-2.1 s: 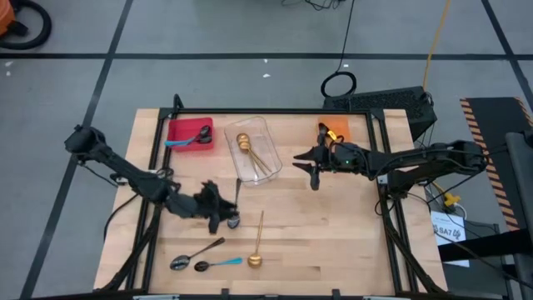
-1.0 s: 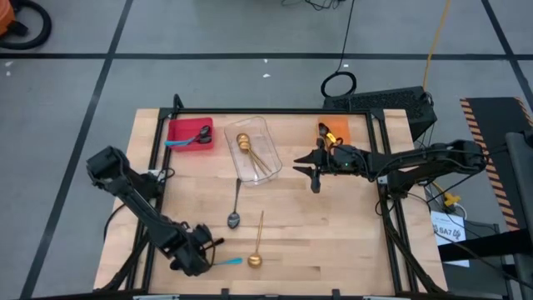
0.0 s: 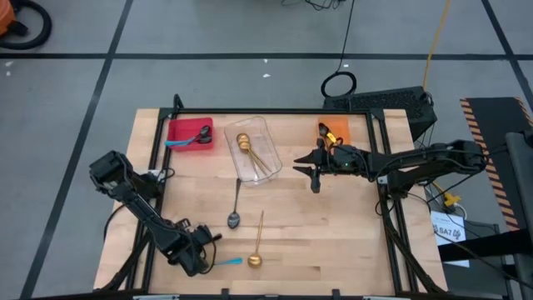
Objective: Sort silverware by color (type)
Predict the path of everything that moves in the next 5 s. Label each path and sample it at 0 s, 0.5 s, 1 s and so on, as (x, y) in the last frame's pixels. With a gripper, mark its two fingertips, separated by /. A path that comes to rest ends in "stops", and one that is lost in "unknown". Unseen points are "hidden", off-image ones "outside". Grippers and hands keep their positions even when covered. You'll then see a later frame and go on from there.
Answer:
silver spoon: (194, 251) (216, 229) (238, 207) (256, 189) (258, 186) (261, 182) (261, 181) (261, 181) (271, 175) (280, 169) (289, 163)
robot's left gripper: (197, 247)/(198, 247) (208, 242)/(208, 242) (236, 208)/(236, 208) (262, 184)/(262, 184) (265, 180)/(265, 180) (265, 180)/(265, 180) (267, 178)/(267, 179) (266, 180)/(266, 180) (266, 180)/(266, 180) (267, 176)/(266, 182) (254, 159)/(254, 167)
robot's right gripper: (292, 166)/(293, 161) (290, 171)/(290, 166) (294, 190)/(293, 185) (296, 181)/(297, 174) (286, 175)/(286, 169) (276, 182)/(276, 174) (273, 183)/(273, 174) (273, 179)/(273, 173) (273, 177)/(273, 175) (277, 177)/(277, 174) (295, 165)/(295, 162)

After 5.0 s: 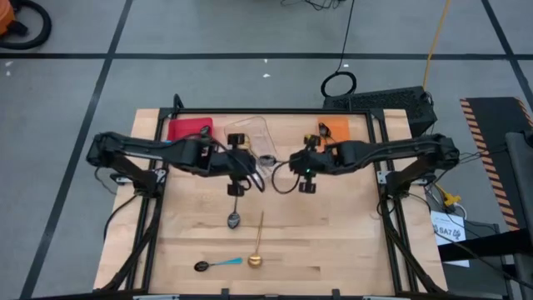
silver spoon: (289, 163) (326, 142) (335, 139) stops
robot's left gripper: (254, 159)/(254, 167) (249, 158)/(250, 165) (249, 157)/(249, 164) (247, 157)/(247, 164) (246, 158)/(246, 165) (242, 159)/(243, 166) (233, 174)/(235, 181) (230, 189)/(232, 195) (223, 209)/(225, 216) (218, 216)/(220, 223) (219, 215)/(220, 223)
robot's right gripper: (295, 165)/(295, 162) (329, 143)/(331, 141) (344, 144)/(346, 142) (340, 145)/(342, 144) (335, 147)/(342, 144) (333, 146)/(340, 143) (305, 159)/(309, 153) (279, 193)/(278, 184) (257, 226)/(254, 217) (258, 244)/(253, 236) (257, 250)/(252, 242)

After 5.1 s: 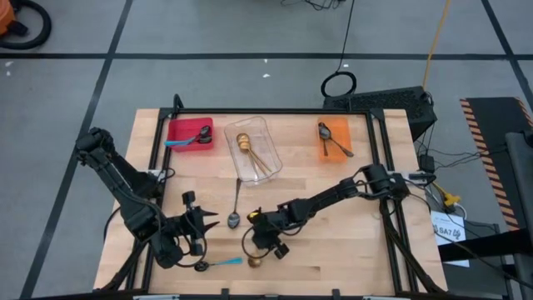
gold spoon: (257, 240) (255, 231) (253, 221) (257, 197) (251, 167) (239, 141) (234, 129) (244, 131) (248, 136) (250, 143) (252, 149)
robot's left gripper: (219, 215)/(220, 222) (219, 212)/(220, 220) (217, 200)/(219, 207) (211, 185)/(214, 192) (207, 177)/(210, 183) (205, 169)/(208, 175) (204, 160)/(207, 165) (199, 152)/(204, 157) stops
robot's right gripper: (257, 249)/(252, 242) (259, 245)/(258, 244) (258, 240)/(258, 239) (251, 203)/(251, 202) (242, 169)/(242, 169) (234, 136)/(234, 135) (222, 118)/(223, 118) (239, 122)/(239, 122) (243, 140)/(243, 139) (246, 144)/(246, 143) (246, 145)/(246, 145)

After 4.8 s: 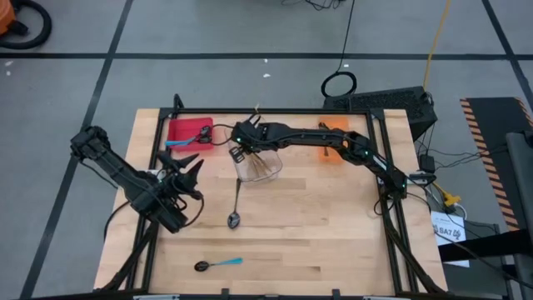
gold spoon: (252, 148) (252, 151) (252, 153) (253, 154) (253, 155) (251, 163) (247, 172) stops
clear plastic container: (253, 151) (253, 151) (253, 151) (253, 151) (254, 150) (251, 159) (247, 169) stops
gold spoon: (255, 153) (255, 153) (255, 153) (255, 153) (255, 153) (252, 161) (248, 171) stops
gold spoon: (254, 159) (254, 159) (254, 159) (254, 159) (254, 159) (252, 167) (250, 176) stops
robot's left gripper: (199, 153)/(203, 159) (199, 156)/(203, 161) (199, 156)/(203, 162) (199, 156)/(203, 162) (199, 155)/(203, 161) (208, 170)/(212, 176) (212, 185)/(215, 192) (212, 185)/(216, 191) (204, 188)/(207, 194) (212, 183)/(213, 187) (221, 178)/(221, 178)
robot's right gripper: (245, 144)/(245, 144) (247, 148)/(247, 148) (247, 149)/(248, 149) (245, 151)/(251, 148) (243, 148)/(248, 143) (237, 186)/(238, 178) (241, 197)/(241, 189) (245, 184)/(245, 176) (280, 170)/(280, 162) (299, 170)/(299, 163) (310, 171)/(310, 163)

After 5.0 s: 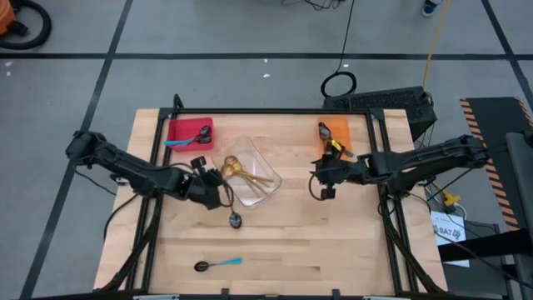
gold spoon: (247, 174) (247, 174) (247, 174) (247, 173) (247, 172) (247, 172) (252, 168) (257, 165) (257, 165) (257, 160) (260, 155)
clear plastic container: (247, 172) (247, 171) (247, 170) (247, 169) (247, 168) (247, 167) (251, 163) (254, 159) (254, 159) (255, 154) (260, 145)
gold spoon: (247, 172) (248, 172) (248, 171) (248, 171) (247, 170) (248, 169) (253, 165) (257, 162) (257, 162) (257, 155) (261, 147)
gold spoon: (249, 178) (249, 178) (249, 177) (249, 177) (248, 176) (249, 175) (252, 172) (256, 168) (256, 168) (256, 161) (262, 153)
robot's left gripper: (221, 178)/(221, 178) (220, 163)/(220, 163) (212, 177)/(212, 177) (219, 159)/(219, 159) (209, 172)/(209, 172) (215, 170)/(215, 170) (227, 145)/(227, 145) (237, 156)/(237, 156) (242, 196)/(242, 196) (244, 190)/(244, 190) (243, 169)/(243, 169)
robot's right gripper: (310, 171)/(310, 163) (309, 168)/(310, 161) (310, 163)/(311, 156) (310, 162)/(312, 154) (310, 162)/(312, 154) (312, 160)/(313, 153) (313, 159)/(315, 152) (310, 160)/(312, 153) (308, 165)/(309, 158) stops

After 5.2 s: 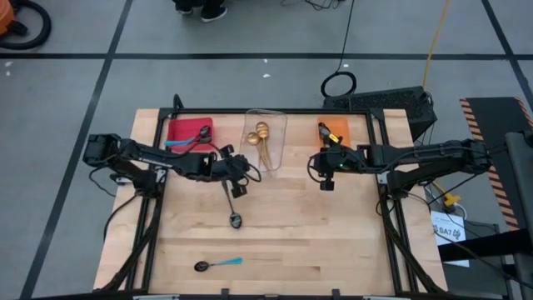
silver spoon: (232, 207) (232, 207) (232, 207) (232, 207) (232, 207) (232, 207) (232, 207) (232, 207) (232, 207) (234, 202) (236, 189)
robot's left gripper: (248, 170)/(248, 170) (249, 173)/(249, 173) (241, 170)/(241, 170) (237, 172)/(237, 172) (227, 174)/(227, 174) (228, 192)/(228, 195) (235, 196)/(232, 206) (234, 199)/(229, 208) (236, 202)/(230, 211) (233, 205)/(233, 206) (239, 192)/(239, 193)
robot's right gripper: (309, 166)/(310, 158) (289, 177)/(288, 170) (273, 177)/(273, 177) (277, 162)/(277, 161) (281, 168)/(281, 168) (287, 168)/(287, 167) (292, 170)/(292, 170) (293, 177)/(293, 177) (296, 184)/(296, 184) stops

